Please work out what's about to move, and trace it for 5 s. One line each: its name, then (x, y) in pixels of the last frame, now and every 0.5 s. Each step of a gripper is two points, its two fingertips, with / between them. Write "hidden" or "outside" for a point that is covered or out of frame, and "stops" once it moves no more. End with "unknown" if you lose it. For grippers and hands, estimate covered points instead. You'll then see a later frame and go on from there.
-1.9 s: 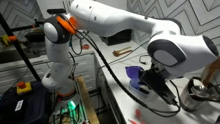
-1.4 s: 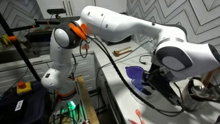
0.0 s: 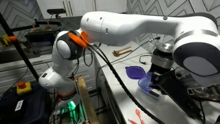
translucent blue lid: (147, 83) (151, 84) (150, 84) (146, 85) (140, 84) (137, 81) (136, 81) (134, 82) (135, 84) (134, 85) (132, 84)
clear plastic container: (150, 96) (151, 96) (151, 95) (146, 94) (139, 92) (137, 92) stops
blue and black brush: (153, 93) (153, 93) (153, 93) (148, 92) (140, 90) (138, 89) stops
gripper: (151, 88)/(150, 87) (155, 91)/(154, 90) (154, 90)/(153, 89) (150, 90)/(149, 89) (142, 85)/(142, 84) (139, 84)/(139, 83) (140, 83)/(139, 82) (139, 84)/(138, 84) (140, 87)/(139, 86) (138, 88)/(138, 87) (136, 89)/(136, 88)

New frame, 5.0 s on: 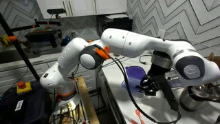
translucent blue lid: (132, 84) (132, 84) (132, 81) (135, 79) (137, 79) (137, 83) (137, 85) (138, 86) (138, 87) (139, 88) (140, 89)
gripper: (136, 89)/(136, 88) (135, 88)/(134, 87) (134, 87)/(133, 86) (137, 85)/(136, 84) (141, 85)/(140, 84) (140, 87)/(139, 86) (141, 88)/(140, 87) (144, 92)/(139, 84) (147, 95)/(140, 81) (149, 95)/(142, 82) (157, 97)/(148, 84)

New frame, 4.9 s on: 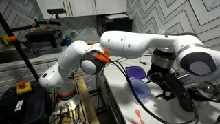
gripper: (156, 97)/(147, 84) (159, 95)/(149, 82) (157, 96)/(148, 82) (151, 96)/(142, 84) (147, 98)/(138, 87) (147, 97)/(138, 85) (148, 97)/(138, 86) (148, 95)/(139, 84) (149, 93)/(139, 83) (149, 92)/(139, 82) (149, 91)/(139, 82)

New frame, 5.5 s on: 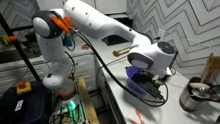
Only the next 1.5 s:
gripper: (149, 91)/(138, 83) (149, 92)/(137, 84) (152, 90)/(139, 82) (147, 79)/(134, 70)

